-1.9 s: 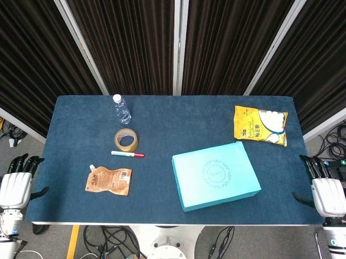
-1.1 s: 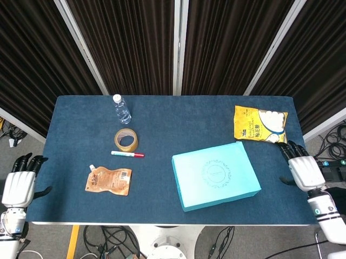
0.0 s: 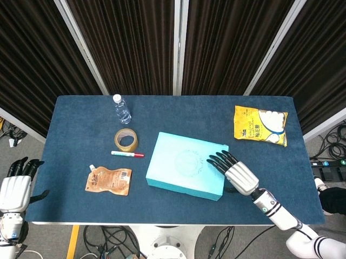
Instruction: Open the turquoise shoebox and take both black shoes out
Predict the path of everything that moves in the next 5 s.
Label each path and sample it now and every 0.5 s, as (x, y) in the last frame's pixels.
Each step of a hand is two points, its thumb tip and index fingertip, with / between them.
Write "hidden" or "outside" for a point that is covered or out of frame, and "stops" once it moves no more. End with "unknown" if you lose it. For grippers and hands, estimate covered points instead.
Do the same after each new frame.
turquoise shoebox: (188, 166) (187, 166) (187, 166) (184, 165) (181, 164) (189, 162) (192, 155) (191, 146) (187, 140) (186, 141) (187, 144)
left robot hand: (49, 190)/(44, 162) (50, 190)/(45, 161) (49, 190)/(43, 162) (49, 190)/(44, 162) (50, 190)/(45, 161) (52, 188)/(48, 159) (52, 186)/(49, 158) stops
right robot hand: (220, 186)/(207, 160) (235, 182)/(217, 155) (226, 170)/(210, 148) (219, 169)/(205, 153) (221, 168)/(209, 155) (232, 163)/(218, 144) (232, 154)/(225, 137) (225, 139)/(227, 129) (218, 136)/(224, 118) (228, 150)/(231, 121) (231, 159)/(226, 126)

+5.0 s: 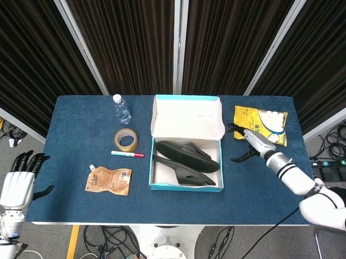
black shoe: (188, 156) (188, 156) (188, 156) (188, 156) (184, 153) (192, 148) (208, 140) (243, 135) (257, 137) (247, 144) (244, 149)
right robot hand: (231, 159)/(226, 126) (214, 170)/(202, 141) (202, 167)/(192, 143) (203, 167)/(195, 145) (202, 162)/(192, 143) (206, 157)/(197, 139) (222, 152)/(214, 133) (260, 151)/(256, 128) (270, 150)/(267, 128) (249, 153)/(247, 137) (246, 164)/(240, 145)

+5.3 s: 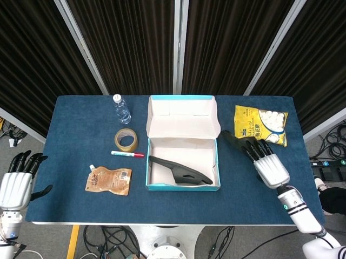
turquoise shoebox: (183, 144) (183, 144) (183, 144) (183, 144) (183, 144) (178, 138) (175, 137) stops
black shoe: (183, 172) (183, 172) (183, 172) (183, 172) (183, 172) (178, 164) (175, 154) (176, 144) (202, 140) (235, 146) (238, 155)
right robot hand: (253, 172)/(242, 147) (254, 177)/(242, 150) (217, 181)/(203, 151) (189, 177)/(176, 155) (192, 181)/(178, 156) (191, 174)/(181, 156) (184, 163)/(176, 150) (186, 154)/(178, 142) (216, 154)/(208, 138) (250, 167)/(245, 145) (254, 179)/(254, 158)

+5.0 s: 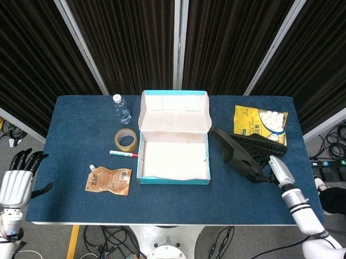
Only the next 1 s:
black shoe: (238, 155) (227, 155) (222, 151)
right robot hand: (254, 179)/(254, 158) (241, 180)/(241, 158) (242, 180)/(252, 149)

